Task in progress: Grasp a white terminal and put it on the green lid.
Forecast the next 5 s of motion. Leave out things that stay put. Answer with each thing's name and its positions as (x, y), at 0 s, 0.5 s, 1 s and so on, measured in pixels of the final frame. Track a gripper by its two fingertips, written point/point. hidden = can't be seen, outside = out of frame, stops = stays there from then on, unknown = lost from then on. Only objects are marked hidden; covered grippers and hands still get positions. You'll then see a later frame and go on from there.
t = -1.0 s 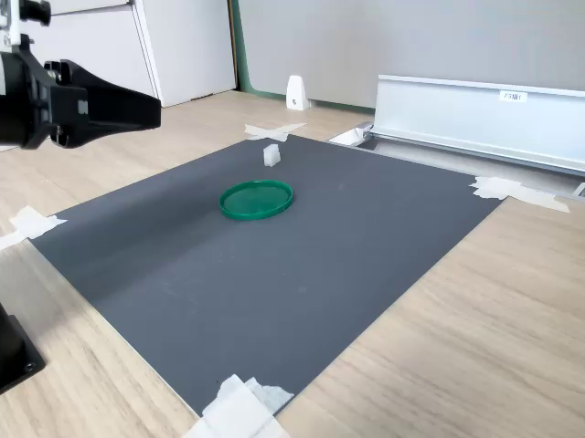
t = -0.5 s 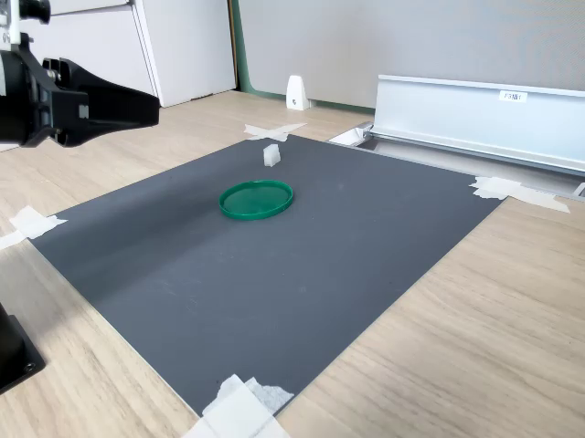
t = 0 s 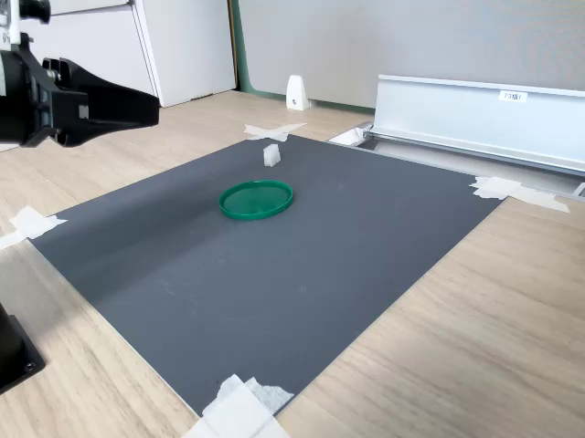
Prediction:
white terminal block: (271, 155) (271, 155) (271, 155) (271, 155) (271, 155) (271, 155) (271, 155) (271, 155) (271, 155) (269, 155) (254, 135)
gripper: (148, 111)/(148, 111) (148, 111)/(148, 111) (147, 107)/(147, 107) (168, 14)/(168, 14) (252, 40)/(252, 40) (301, 86)/(320, 88) (233, 95)/(278, 102) (241, 137)/(284, 142) (252, 147)/(294, 152) (262, 155)/(278, 158) (250, 134)/(256, 134)

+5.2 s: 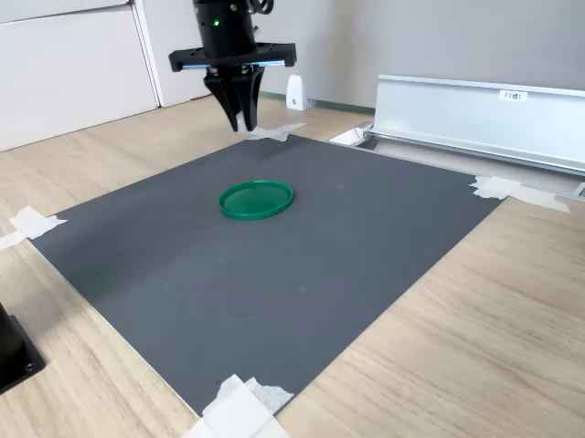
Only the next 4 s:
white terminal block: (244, 121) (256, 158) (255, 178) (251, 185) (248, 189) stops
gripper: (243, 124)/(249, 124) (250, 165)/(257, 165) (252, 180)/(259, 181) (238, 180)/(259, 182) (226, 174)/(274, 179) (223, 56)/(243, 54) outside (144, 100)/(144, 100) (148, 121)/(148, 121)

